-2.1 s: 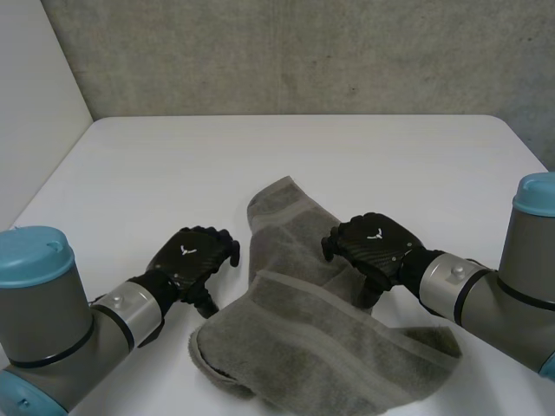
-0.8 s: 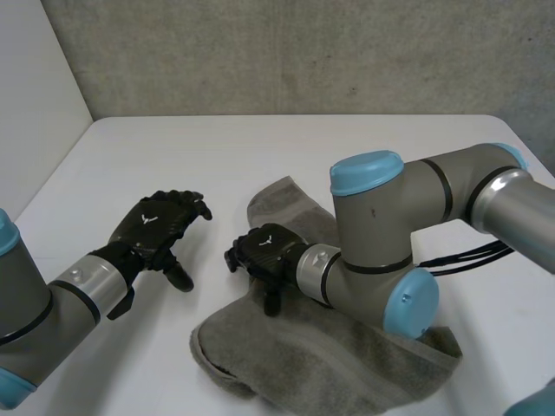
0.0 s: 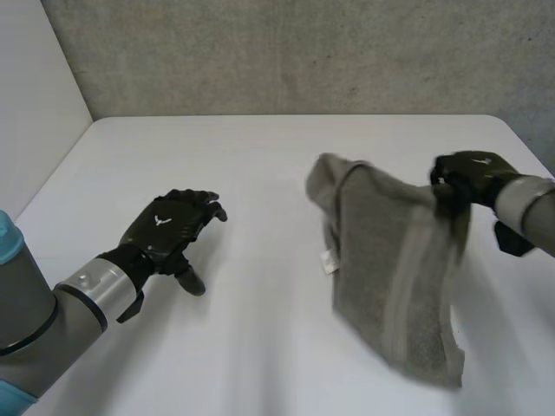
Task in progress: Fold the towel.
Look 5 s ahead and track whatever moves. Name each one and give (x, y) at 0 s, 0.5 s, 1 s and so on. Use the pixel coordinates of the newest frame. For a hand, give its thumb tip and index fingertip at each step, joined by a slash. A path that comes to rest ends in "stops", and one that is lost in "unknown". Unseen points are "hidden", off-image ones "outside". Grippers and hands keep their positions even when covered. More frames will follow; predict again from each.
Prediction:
grey towel: (394, 264) (381, 291) (373, 298) (373, 297) (360, 215) (287, 218) (250, 267) (261, 284) (265, 293) (264, 298) (263, 299)
left hand: (199, 292)/(224, 219) (249, 267)/(272, 197) (301, 262)/(314, 205) (303, 242)/(310, 207) (235, 119)/(248, 93) (164, 102)/(181, 76) (167, 177)/(180, 154) (195, 234)/(203, 205) (184, 291)/(200, 224) (160, 405)/(191, 329) (162, 400)/(193, 338)
right hand: (445, 208)/(434, 185) (433, 256)/(415, 230) (415, 258)/(394, 230) (417, 256)/(396, 229) (443, 124)/(430, 94) (410, 107)/(391, 79) (375, 165)/(351, 138) (379, 183)/(358, 153) (403, 200)/(386, 171) (401, 221)/(384, 192) (399, 226)/(382, 196)

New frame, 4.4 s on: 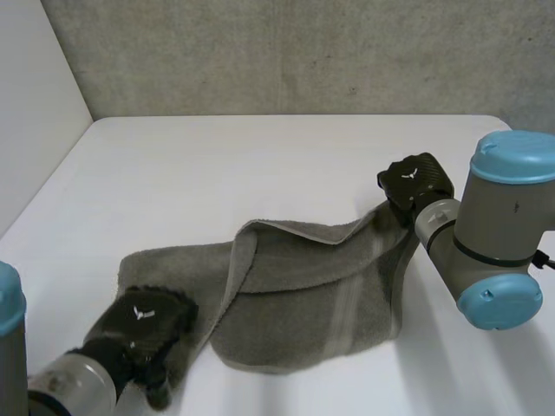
left hand: (160, 406)/(191, 328) (161, 401)/(193, 336) (163, 395)/(194, 345) (139, 383)/(170, 335) (109, 405)/(157, 331) (125, 404)/(167, 345) (137, 390)/(169, 348) (128, 367)/(164, 322) (120, 414)/(175, 341) (130, 406)/(176, 341) (149, 384)/(180, 341)
right hand: (401, 220)/(384, 192) (400, 225)/(382, 195) (398, 230)/(381, 199) (398, 229)/(381, 199) (398, 232)/(380, 200) (398, 233)/(380, 201) (397, 234)/(379, 203) (398, 230)/(380, 199) (404, 222)/(385, 192) (401, 227)/(382, 196) (399, 231)/(381, 200)

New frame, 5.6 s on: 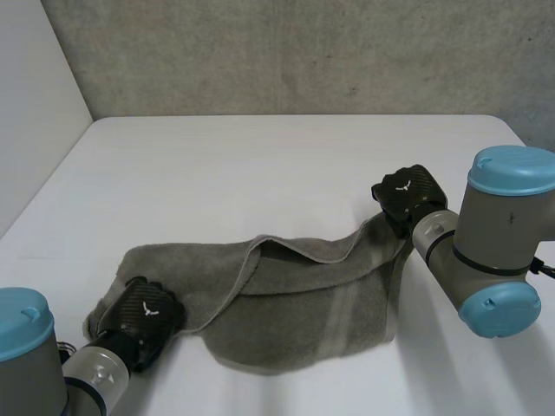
grey towel: (259, 298) (272, 294) (285, 291) (296, 278) (278, 117) (267, 75) (271, 165) (290, 216) (297, 235) (304, 245) (299, 233)
left hand: (152, 360)/(178, 328) (126, 312)/(146, 283) (100, 265)/(114, 238) (98, 203)/(106, 180) (116, 62)/(127, 55) (100, 69)/(111, 60) (92, 184)/(101, 159) (82, 203)/(89, 179) (73, 225)/(81, 200) (124, 216)/(134, 194) (143, 208)/(150, 184)
right hand: (398, 233)/(379, 202) (422, 228)/(398, 201) (445, 223)/(418, 201) (447, 193)/(419, 175) (421, 61)/(401, 50) (435, 62)/(415, 49) (451, 154)/(427, 130) (503, 211)/(473, 184) (521, 219)/(491, 194) (456, 217)/(430, 196) (434, 197)/(412, 172)

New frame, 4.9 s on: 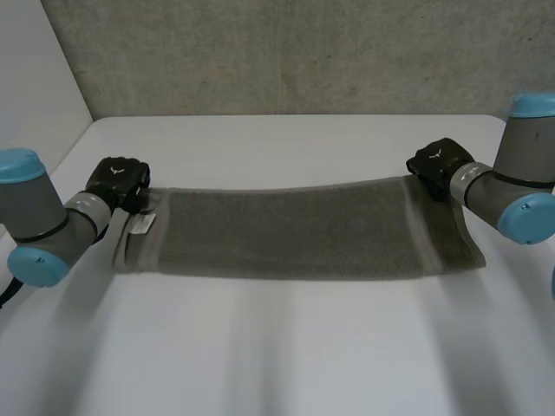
grey towel: (299, 232) (299, 235) (299, 236) (311, 236) (370, 240) (345, 240) (325, 243) (318, 243) (320, 244) (320, 249) (314, 254)
left hand: (140, 207)/(146, 188) (153, 215)/(164, 169) (130, 234)/(148, 171) (126, 254)/(141, 186) (121, 256)/(136, 188) (125, 255)/(139, 186) (143, 255)/(158, 185) (181, 254)/(203, 180) (205, 255)/(220, 181) (210, 252)/(220, 178) (210, 226)/(228, 150)
right hand: (434, 194)/(413, 172) (437, 211)/(410, 173) (444, 248)/(406, 196) (459, 263)/(428, 212) (529, 195)/(511, 165) (343, 205)/(318, 172) (294, 269)/(267, 233) (378, 280)/(351, 228) (416, 280)/(393, 238) (339, 253)/(316, 222) (314, 292)/(267, 242)

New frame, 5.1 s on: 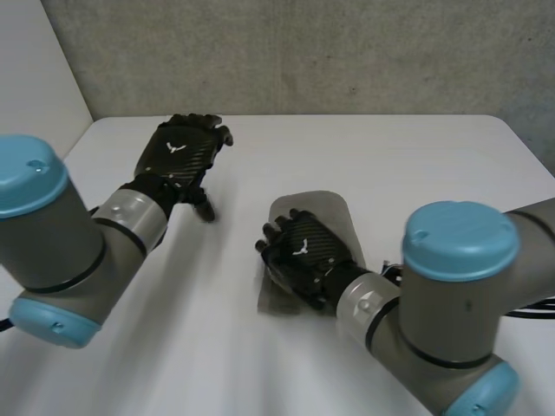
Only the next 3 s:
grey towel: (313, 256) (313, 256) (306, 258) (304, 260) stops
left hand: (210, 219)/(230, 144) (295, 241)/(307, 168) (279, 292)/(280, 230) (277, 296)/(281, 231) (266, 264)/(270, 192) (256, 232)/(260, 153) (247, 207)/(251, 122)
right hand: (312, 303)/(259, 248) (408, 239)/(378, 161) (355, 276)/(325, 210) (343, 275)/(314, 205) (352, 248)/(323, 171) (362, 221)/(332, 137) (369, 199)/(339, 110)

